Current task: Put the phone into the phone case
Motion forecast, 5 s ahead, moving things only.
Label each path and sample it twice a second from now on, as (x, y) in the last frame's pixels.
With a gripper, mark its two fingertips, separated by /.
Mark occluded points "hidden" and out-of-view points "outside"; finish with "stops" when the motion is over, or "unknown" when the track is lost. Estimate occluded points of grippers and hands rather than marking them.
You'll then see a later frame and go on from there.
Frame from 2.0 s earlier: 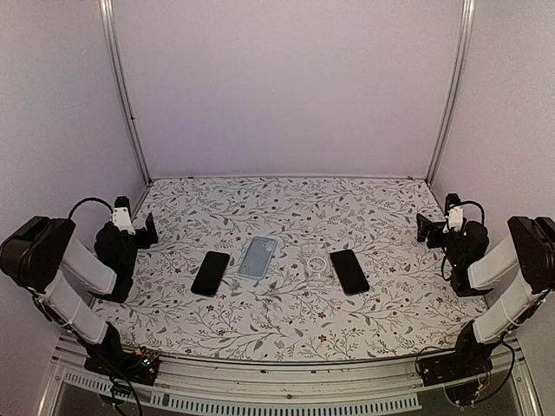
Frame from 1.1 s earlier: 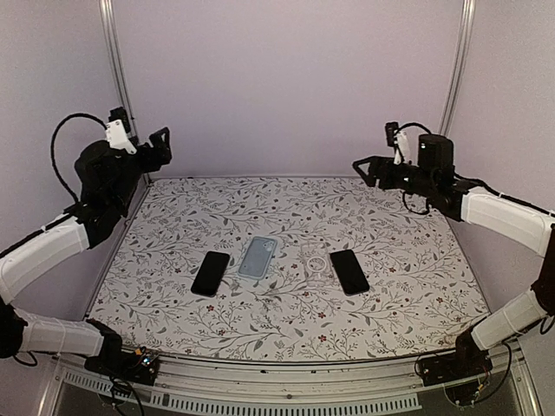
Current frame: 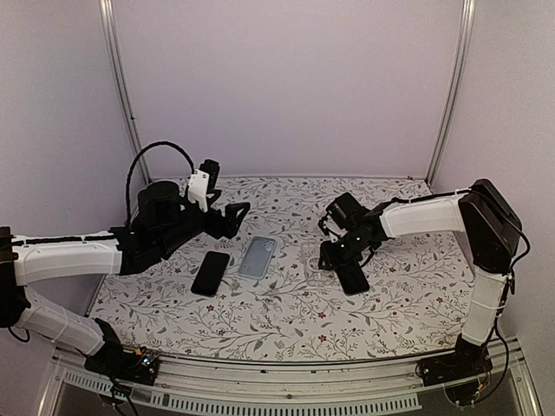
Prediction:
clear phone case with ring: (317, 264) (317, 264) (317, 264) (318, 264) (318, 264) (313, 265) (301, 268) (300, 242) (293, 210) (278, 214) (263, 225)
robot's left gripper: (221, 193)/(249, 206) (222, 194)/(251, 208) (223, 194)/(251, 208) (223, 194)/(252, 208) (223, 195)/(252, 209) (224, 195)/(253, 210) (225, 196)/(254, 211) (237, 209)/(264, 226) (243, 222)/(266, 237) (246, 219)/(265, 232) (241, 215)/(255, 223)
robot's right gripper: (320, 266)/(330, 265) (326, 265)/(336, 263) (323, 267)/(334, 265) (318, 269)/(329, 267) (324, 261)/(335, 259) (318, 270)/(330, 267) (317, 270)/(317, 270) (321, 248)/(321, 248) (311, 212)/(311, 212) (297, 215)/(297, 215) (282, 225)/(282, 225)

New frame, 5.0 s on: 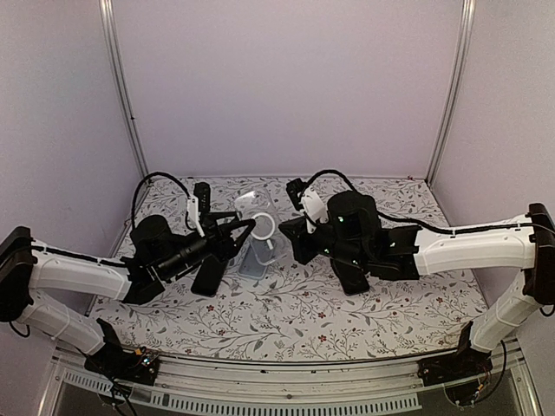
clear phone case with ring: (262, 226) (261, 225) (260, 231) (266, 246) (267, 248) (277, 258) (299, 269) (305, 273) (310, 277) stops
robot's left gripper: (241, 215)/(254, 222) (246, 216)/(247, 216) (245, 221)/(246, 221) (252, 237)/(253, 237) (253, 236)/(254, 236) (265, 245)/(266, 245) (285, 264)/(286, 264) (290, 268)/(291, 267) (288, 271)/(302, 262) (283, 273)/(298, 264) (283, 268)/(298, 259)
robot's right gripper: (281, 226)/(282, 226) (281, 227)/(281, 227) (318, 202)/(349, 196) (331, 260)/(359, 257) (331, 273)/(360, 267) (338, 269)/(359, 264) (343, 271)/(365, 264) (329, 276)/(359, 267) (331, 276)/(360, 266) (337, 273)/(359, 265) (339, 272)/(361, 264)

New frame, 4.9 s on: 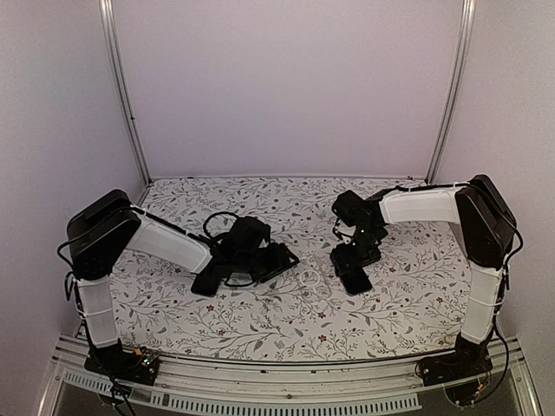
black phone: (351, 272) (339, 263) (305, 264) (309, 273) (310, 272) (311, 275) stops
robot's left gripper: (283, 270)/(298, 261) (276, 258)/(292, 251) (247, 238)/(265, 231) (244, 238)/(262, 231) (245, 238)/(262, 231) (245, 239)/(263, 232) (251, 242)/(269, 236) (282, 267)/(295, 262) (287, 266)/(299, 261) (291, 267)/(300, 262) (289, 268)/(296, 264)
robot's right gripper: (339, 272)/(361, 265) (328, 266)/(350, 258) (291, 261)/(315, 253) (295, 272)/(318, 265) (297, 272)/(321, 265) (297, 276)/(324, 269) (294, 266)/(325, 257) (316, 249)/(331, 248) (315, 259)/(323, 258) (315, 259)/(317, 259) (313, 262)/(316, 261)

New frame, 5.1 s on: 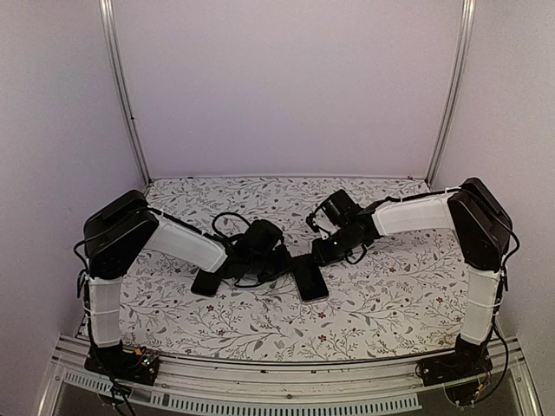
robot's right gripper: (311, 264)/(316, 262) (314, 265)/(318, 263) (314, 291)/(314, 291) (312, 269)/(321, 267) (313, 259)/(319, 258) (313, 260)/(314, 260) (297, 279)/(298, 279) (307, 260)/(322, 258) (308, 265)/(327, 267) (306, 266)/(319, 273) (308, 257)/(321, 266)

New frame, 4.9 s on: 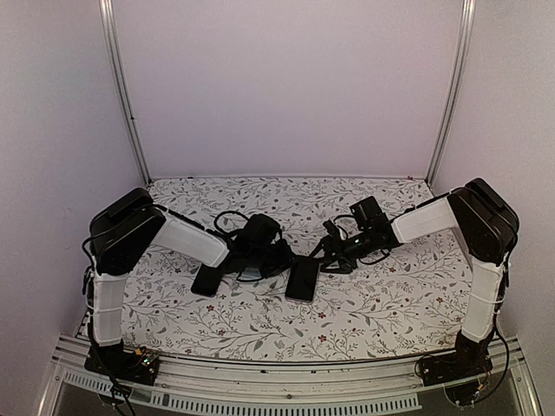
clear phone case with ring: (303, 280) (316, 275) stops
black phone: (303, 278) (316, 273) stops
robot's left gripper: (293, 264)/(298, 260) (290, 268)/(299, 262) (262, 238)/(284, 227) (260, 242)/(283, 233) (260, 243)/(281, 234) (262, 244)/(283, 236) (263, 243)/(284, 235) (288, 242)/(306, 244) (294, 263)/(310, 268) (297, 265)/(312, 270) (300, 271)/(313, 275)
robot's right gripper: (307, 260)/(320, 269) (311, 245)/(335, 250) (295, 265)/(324, 257) (302, 279)/(331, 266) (309, 276)/(330, 266) (305, 273)/(332, 262) (308, 261)/(334, 250) (339, 272)/(350, 270) (336, 275)/(344, 275) (338, 276)/(349, 276) (337, 280)/(343, 280)

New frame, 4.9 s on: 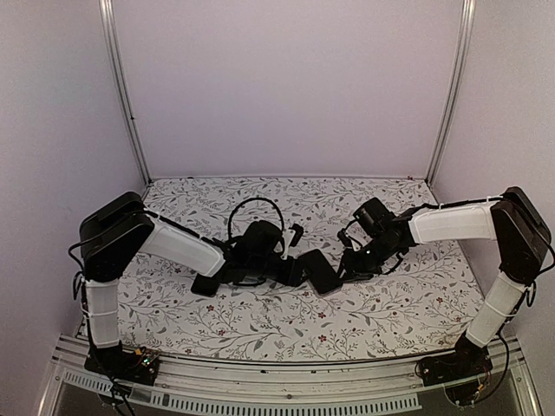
robot's left gripper: (299, 269)/(313, 274) (302, 278)/(310, 280) (302, 283)/(311, 285) (301, 279)/(311, 280) stops
robot's right gripper: (337, 279)/(343, 280) (335, 282)/(340, 282) (331, 284)/(335, 285) (324, 283)/(332, 283) (322, 269)/(334, 269) (324, 278)/(325, 278) (312, 277)/(312, 277) (331, 262)/(341, 262) (332, 269)/(340, 268) (327, 270)/(333, 270) (327, 270)/(327, 270)

